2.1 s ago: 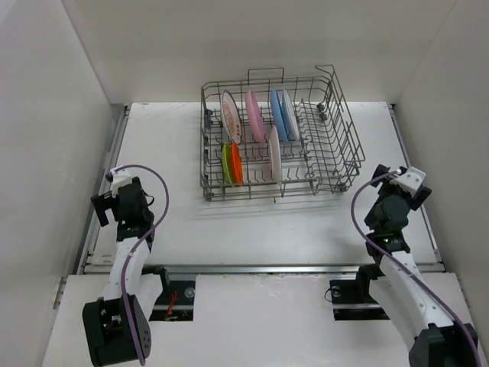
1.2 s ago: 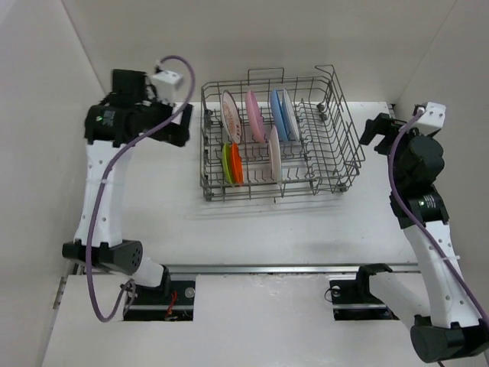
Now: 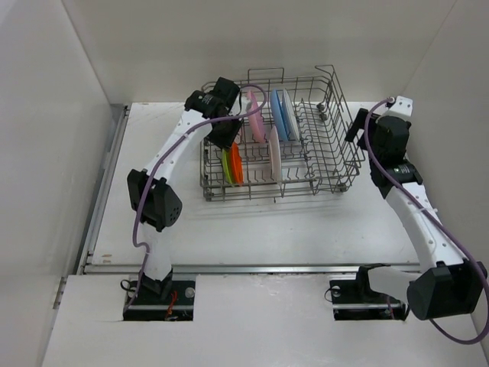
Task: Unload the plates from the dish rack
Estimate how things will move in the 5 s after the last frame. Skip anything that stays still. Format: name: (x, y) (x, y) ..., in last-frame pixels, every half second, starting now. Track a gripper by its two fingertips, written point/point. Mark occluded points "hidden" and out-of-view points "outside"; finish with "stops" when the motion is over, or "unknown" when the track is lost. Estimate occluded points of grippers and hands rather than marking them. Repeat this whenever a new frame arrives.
small green plate: (227, 164) (227, 164) (228, 164) (226, 160) (225, 155) (219, 148) (199, 143) (177, 144) (176, 174) (170, 180) (170, 180)
robot's left gripper: (224, 148)/(228, 150) (223, 155)/(228, 157) (225, 154)/(231, 155) (223, 150)/(228, 152) (220, 144)/(225, 145) (211, 136)/(214, 137) (200, 133)/(202, 134) (155, 137)/(157, 136) (160, 170)/(162, 170) (144, 183)/(163, 173) (183, 119)/(211, 128)
robot's right gripper: (354, 125)/(381, 133) (348, 130)/(374, 137) (348, 128)/(374, 135) (349, 126)/(376, 134) (349, 127)/(376, 134) (346, 125)/(373, 130) (344, 123)/(371, 128) (340, 126)/(367, 131) (339, 128)/(365, 134) (339, 129)/(365, 134) (332, 133)/(357, 137)

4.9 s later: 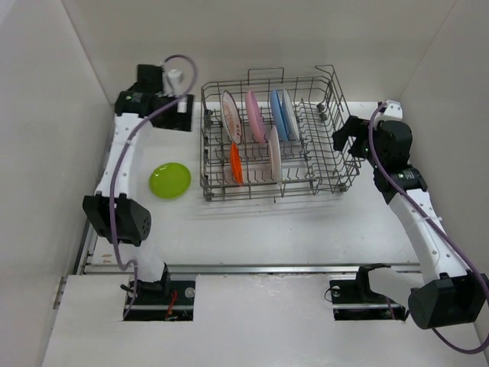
small orange plate: (236, 163) (236, 163) (230, 164) (229, 138) (188, 126) (170, 173) (169, 178) stops
white plate with green lettered rim: (275, 156) (275, 156) (268, 159) (273, 162) (274, 162) (274, 162) (275, 159) (278, 157) (284, 156) (285, 148) (277, 162)
robot's left gripper: (162, 125)/(191, 129) (214, 152)/(237, 166) (225, 158)/(228, 159) (224, 137)/(227, 137) (166, 123)/(169, 122) (162, 174)/(164, 172) (153, 186)/(164, 182) (143, 175)/(167, 168) (175, 153)/(200, 154) (201, 167)/(217, 169) (211, 168)/(214, 167)
robot's right gripper: (333, 134)/(359, 138) (326, 142)/(350, 144) (322, 150)/(346, 150) (323, 145)/(347, 145) (283, 155)/(303, 149) (263, 174)/(281, 168) (271, 161)/(272, 161) (277, 156)/(278, 156) (281, 157)/(283, 156) (283, 150)/(284, 150) (287, 113)/(288, 113)

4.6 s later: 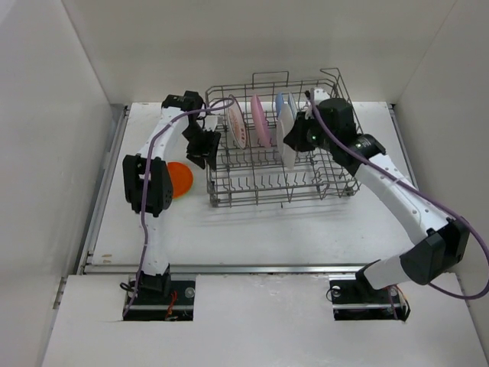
white plate with green lettered rim: (287, 137) (274, 169) (264, 199) (257, 227) (260, 230) stops
white plate with thin dark rim: (296, 119) (297, 119) (297, 119) (297, 119) (297, 119) (297, 119) (297, 119) (298, 119) (298, 117) (297, 105) (279, 108)
robot's left gripper: (205, 168)/(214, 169) (211, 166)/(214, 166) (211, 159)/(221, 160) (210, 158)/(223, 159) (208, 158)/(223, 159) (202, 150)/(222, 152) (186, 132)/(213, 136) (161, 128)/(191, 130) (182, 143)/(208, 144) (197, 157)/(216, 158) (192, 150)/(214, 151)
robot's right gripper: (285, 139)/(287, 138) (280, 126)/(281, 125) (264, 226)/(265, 225) (255, 237)/(256, 236) (241, 250)/(252, 237) (232, 191)/(257, 175) (290, 116)/(308, 117) (289, 122)/(296, 122) (293, 126)/(296, 125) (299, 104)/(301, 104) (271, 131)/(273, 130)

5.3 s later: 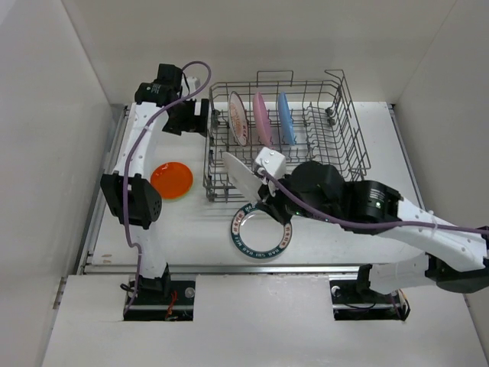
white plate with thin dark rim: (250, 180) (257, 231) (260, 232) (263, 228) stops
white plate with orange sunburst: (238, 119) (238, 119) (238, 119) (238, 119) (238, 119) (237, 117) (235, 112) (232, 110) (226, 88) (242, 143) (260, 214)
robot's left gripper: (182, 134)/(207, 135) (179, 135)/(205, 136) (179, 134)/(205, 136) (198, 128)/(224, 137) (209, 125)/(234, 132) (219, 121)/(238, 123) (223, 116)/(225, 116) (221, 115)/(223, 115) (211, 89)/(213, 89) (218, 134)/(220, 134) (245, 206)/(246, 207)
robot's right gripper: (256, 202)/(257, 200) (264, 245)/(265, 244) (258, 255)/(269, 235) (231, 243)/(251, 221) (275, 160)/(304, 156) (344, 124)/(372, 134) (345, 127)/(371, 136) (346, 124)/(372, 132) (346, 124)/(372, 132) (343, 121)/(369, 129) (335, 131)/(362, 136)

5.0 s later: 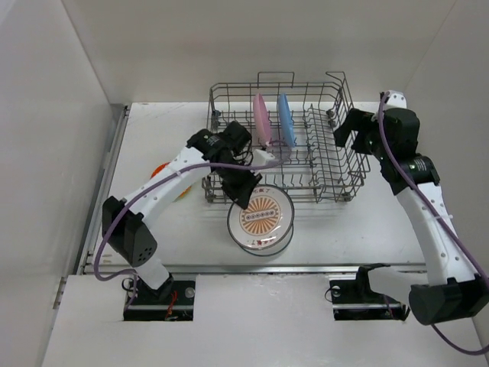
white plate with orange sunburst: (261, 216) (264, 218) (262, 221) (261, 222) (261, 223) stops
pink plate: (262, 120) (263, 118) (264, 114) (264, 112) (264, 110) (264, 110) (264, 109) (264, 107) (265, 107) (270, 106) (265, 107)
blue plate: (287, 120) (287, 118) (288, 114) (288, 112) (288, 112) (288, 112) (288, 110) (287, 106) stops
grey wire dish rack: (284, 141) (284, 139) (282, 135) (281, 133) (280, 132) (280, 132) (282, 131) (286, 127) stops
robot's left gripper: (245, 206)/(246, 207) (252, 208)/(253, 210) (243, 198)/(255, 215) (240, 200)/(254, 222) (237, 191)/(250, 216) (249, 188)/(262, 213) (209, 154)/(233, 172) (197, 126)/(224, 140) (234, 99)/(259, 106) (244, 96)/(270, 101) (247, 102)/(273, 106)
robot's right gripper: (335, 131)/(362, 136) (339, 137)/(366, 140) (337, 139)/(363, 143) (332, 142)/(359, 146) (338, 144)/(366, 151) (338, 150)/(361, 154) (354, 131)/(355, 131) (340, 93)/(369, 92) (330, 78)/(359, 81) (326, 112)/(353, 115) (325, 113)/(351, 117)

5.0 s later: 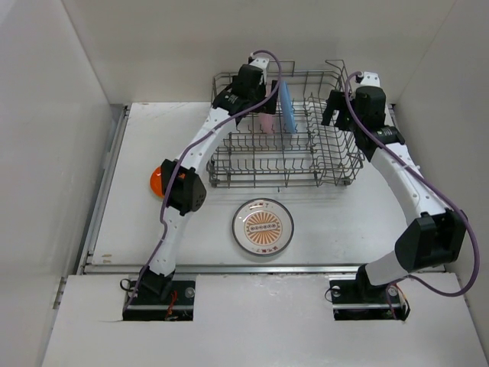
pink plate: (265, 107) (265, 107) (266, 107) (263, 105) (252, 92) (215, 92) (173, 112) (168, 127) (167, 134) stops
blue plate: (287, 106) (287, 106) (287, 107) (287, 110) (287, 110) (287, 110) (287, 108) (286, 99) (271, 71) (238, 121) (227, 123)
robot's left gripper: (247, 102)/(273, 106) (244, 101)/(271, 106) (260, 107)/(263, 108) (251, 104)/(255, 105) (234, 84)/(237, 84) (184, 87)/(187, 87) (150, 115)/(152, 114) (147, 138)/(149, 136) (140, 144)/(152, 134) (125, 109)/(147, 96) (178, 125)/(198, 121)
robot's right gripper: (325, 113)/(351, 117) (326, 118)/(352, 121) (327, 123)/(354, 125) (327, 122)/(354, 124) (324, 119)/(351, 120) (285, 106)/(306, 102) (275, 113)/(287, 112) (279, 105)/(280, 105) (267, 88)/(268, 87) (233, 144)/(233, 143) (221, 151)/(221, 150)

